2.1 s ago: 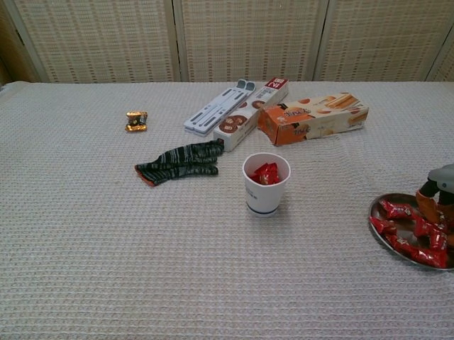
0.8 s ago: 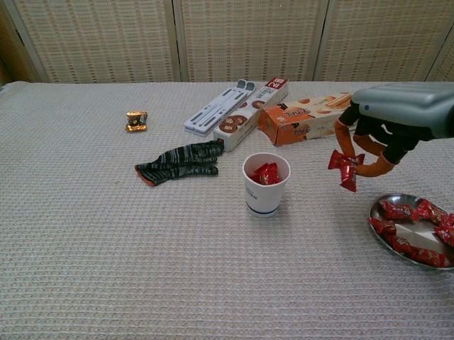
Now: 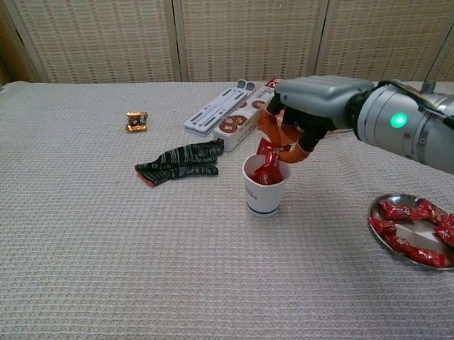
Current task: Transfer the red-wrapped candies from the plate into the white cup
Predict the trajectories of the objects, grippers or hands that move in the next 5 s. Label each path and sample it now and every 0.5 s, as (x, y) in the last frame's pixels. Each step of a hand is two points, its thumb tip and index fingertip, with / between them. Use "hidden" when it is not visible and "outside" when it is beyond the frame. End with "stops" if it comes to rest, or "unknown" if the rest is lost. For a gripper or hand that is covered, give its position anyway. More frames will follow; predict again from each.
red-wrapped candy: (272, 155) (269, 156) (264, 164) (262, 168) stops
right robot hand: (279, 156)/(277, 145) (276, 156)/(274, 146) (273, 156)/(266, 141) (329, 174)/(313, 149) (395, 210)/(370, 179) (410, 234)/(386, 206) (407, 239)/(389, 216) (403, 239)/(386, 217) (401, 232)/(389, 217) (399, 223)/(393, 216) (395, 225)/(382, 215)

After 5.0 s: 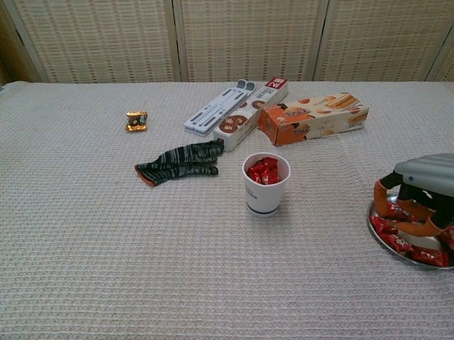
red-wrapped candy: (384, 225) (387, 223) (392, 214) (322, 168) (269, 158) (255, 168) stops
right robot hand: (395, 225)/(382, 215) (392, 229)/(380, 216) (394, 221)/(387, 211) (323, 175)/(316, 163) (271, 163)/(264, 151) (259, 168)/(247, 147) (322, 181)/(303, 155) (388, 202)/(373, 182) (412, 219)/(399, 201) (411, 224)/(408, 209) (402, 222)/(392, 203)

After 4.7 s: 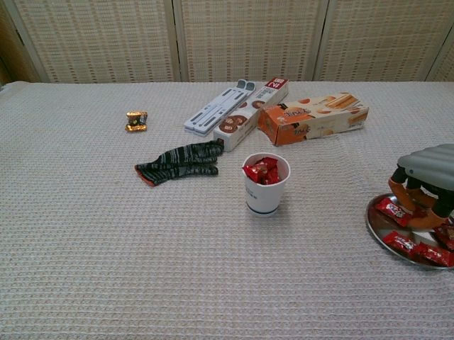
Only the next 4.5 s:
red-wrapped candy: (394, 212) (387, 210) (400, 215) (386, 198) (323, 154) (299, 152) (277, 156) (267, 154) (267, 154) (272, 170)
right robot hand: (407, 223)/(412, 210) (399, 222)/(379, 198) (395, 224)/(392, 211) (370, 207)/(378, 196) (306, 166)/(316, 154) (283, 162)/(292, 150) (263, 164)/(272, 154) (254, 162)/(261, 152) (255, 161)/(250, 146) (256, 162)/(248, 143)

